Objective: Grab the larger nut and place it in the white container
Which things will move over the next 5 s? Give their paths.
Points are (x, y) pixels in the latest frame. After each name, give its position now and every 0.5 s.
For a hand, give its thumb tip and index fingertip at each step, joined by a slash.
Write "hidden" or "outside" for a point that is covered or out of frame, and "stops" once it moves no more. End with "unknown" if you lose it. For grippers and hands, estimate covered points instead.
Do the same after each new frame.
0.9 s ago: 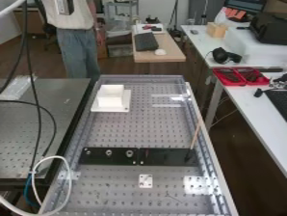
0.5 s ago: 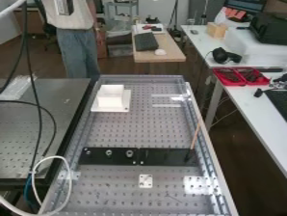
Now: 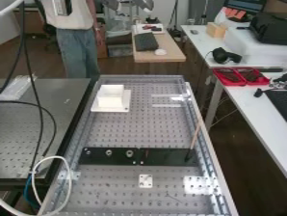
five-fingered robot hand: (117, 9)/(147, 6) (107, 14)/(135, 13) (107, 55)/(134, 54) (107, 95)/(133, 96) (108, 136)/(133, 138) (105, 143)/(124, 143) (102, 150)/(115, 148) (103, 153)/(113, 150) stops
human hand in black glove on the left: outside outside outside outside (62, 33)/(70, 31) (63, 38)/(71, 37) (64, 42)/(72, 42) (65, 44)/(71, 45) stops
bare human hand on the right: (96, 40)/(100, 45) (96, 41)/(98, 47) (95, 42)/(97, 48) (94, 43)/(97, 48) stops

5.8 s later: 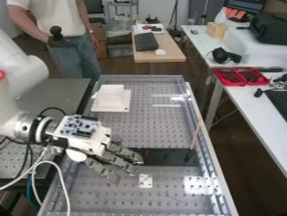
five-fingered robot hand: (105, 153)/(114, 152) (110, 139)/(119, 137) (117, 100)/(126, 97) (115, 94)/(123, 91) (112, 87)/(119, 86) (110, 86)/(122, 84) (114, 71)/(130, 67) (122, 50)/(138, 43) (127, 47)/(147, 41) (133, 45)/(155, 38) (137, 43)/(161, 36)
human hand in black glove on the left: (66, 45)/(72, 46) (68, 35)/(74, 35) (70, 22)/(76, 21) (71, 23)/(77, 23) (72, 25)/(77, 24) (71, 23)/(77, 23) outside outside outside outside outside
bare human hand on the right: (92, 44)/(96, 49) (92, 44)/(96, 49) (91, 42)/(94, 47) (88, 40)/(91, 45) (86, 38)/(89, 43) (86, 37)/(89, 42) outside outside outside outside outside

